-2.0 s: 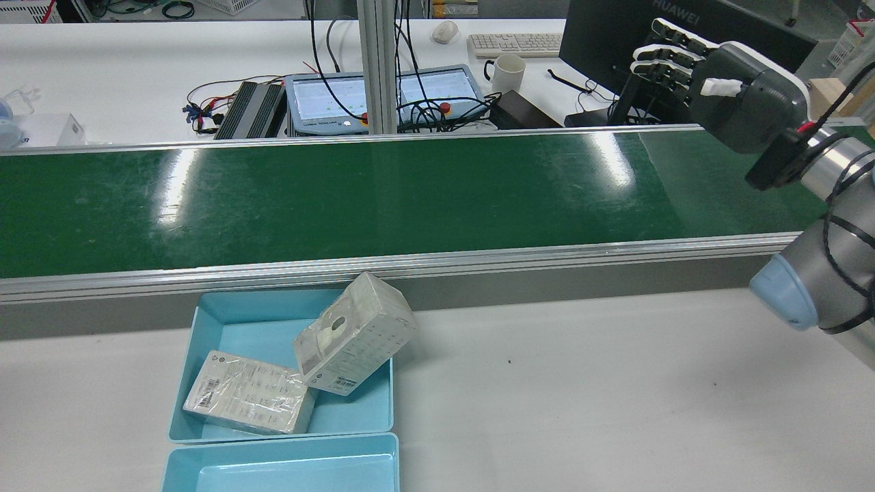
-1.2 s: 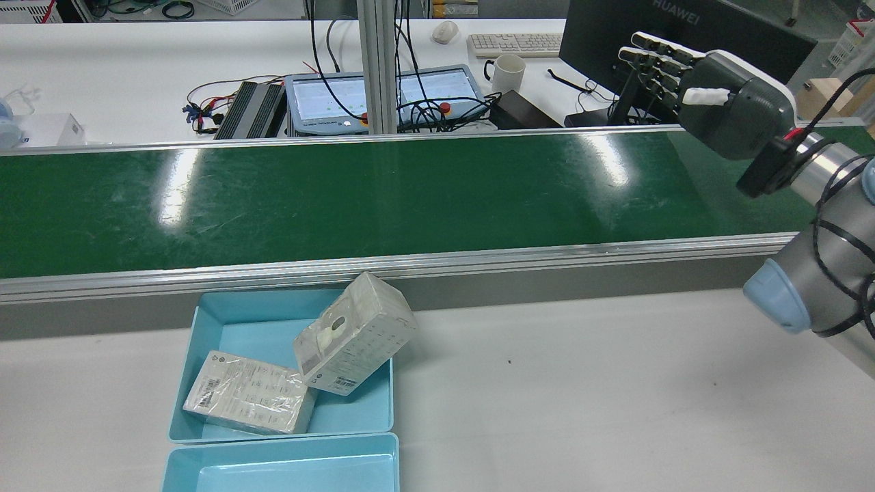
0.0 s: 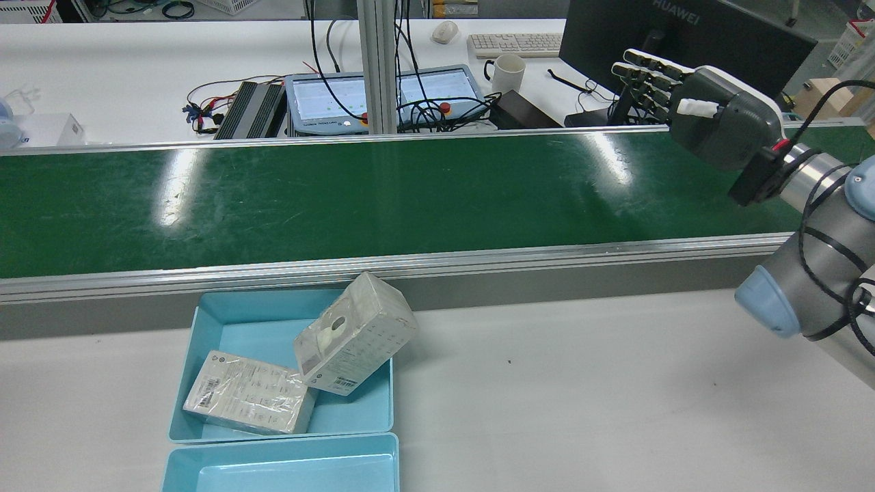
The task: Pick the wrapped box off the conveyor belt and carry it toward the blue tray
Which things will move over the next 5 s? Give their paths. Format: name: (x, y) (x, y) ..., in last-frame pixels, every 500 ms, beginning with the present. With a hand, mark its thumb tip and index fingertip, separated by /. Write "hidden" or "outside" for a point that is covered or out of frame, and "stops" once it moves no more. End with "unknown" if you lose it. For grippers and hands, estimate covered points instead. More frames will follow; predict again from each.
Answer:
plastic-wrapped white box: hidden hidden (6, 191) (12, 189) (23, 179) (38, 172) (54, 169) (71, 166) (96, 164) (123, 164) (150, 163)
five-fingered robot hand: (678, 107)/(625, 53) (660, 119)/(629, 49) (662, 118)/(628, 49) (664, 118)/(628, 49) (667, 114)/(628, 49) (670, 112)/(630, 47) (670, 112)/(630, 46) (669, 114)/(629, 49) (667, 117)/(626, 51) (665, 120)/(621, 57) (659, 123)/(617, 60)

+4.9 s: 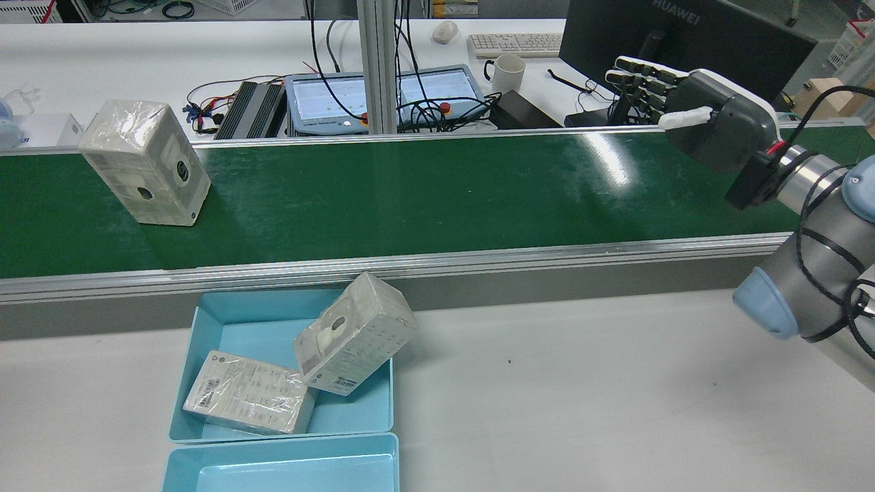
plastic-wrapped white box: (146, 163) (173, 162) (201, 160) (226, 159) (252, 157) (279, 156) (305, 155) (331, 155) (356, 154) (382, 153) (407, 152)
five-fingered robot hand: (659, 123)/(617, 60) (661, 123)/(618, 61) (662, 122)/(618, 62) (664, 120)/(619, 62) (664, 120)/(619, 60) (668, 122)/(619, 60) (645, 126)/(602, 63) (620, 130)/(583, 66) (582, 128)/(552, 63) (526, 133)/(502, 63) (486, 169)/(465, 93)

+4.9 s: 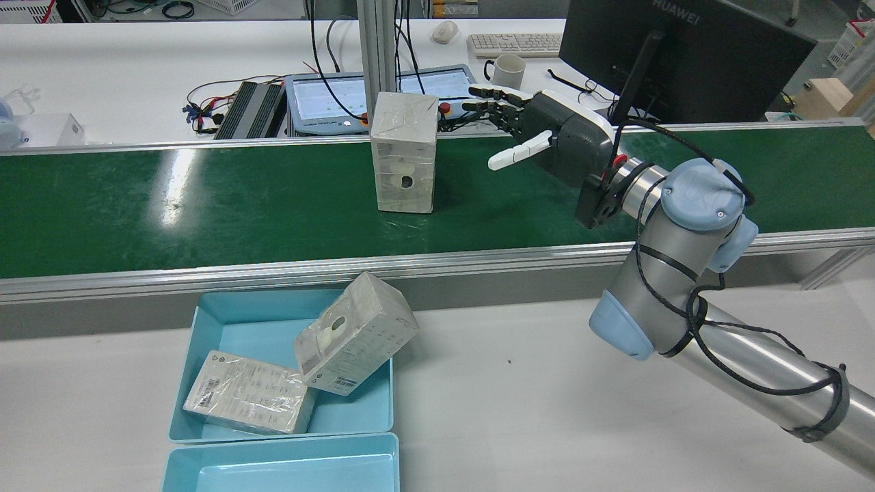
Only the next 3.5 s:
plastic-wrapped white box: (403, 152) (429, 150) (458, 150) (489, 136) (464, 137) (358, 256) (297, 316) (262, 305)
five-fingered robot hand: (489, 165)/(469, 90) (462, 191)/(440, 113) (454, 181)/(452, 111) (483, 168)/(482, 84) (457, 167)/(461, 71) (349, 290)/(365, 185) (300, 362)/(303, 226) (305, 370)/(313, 206)

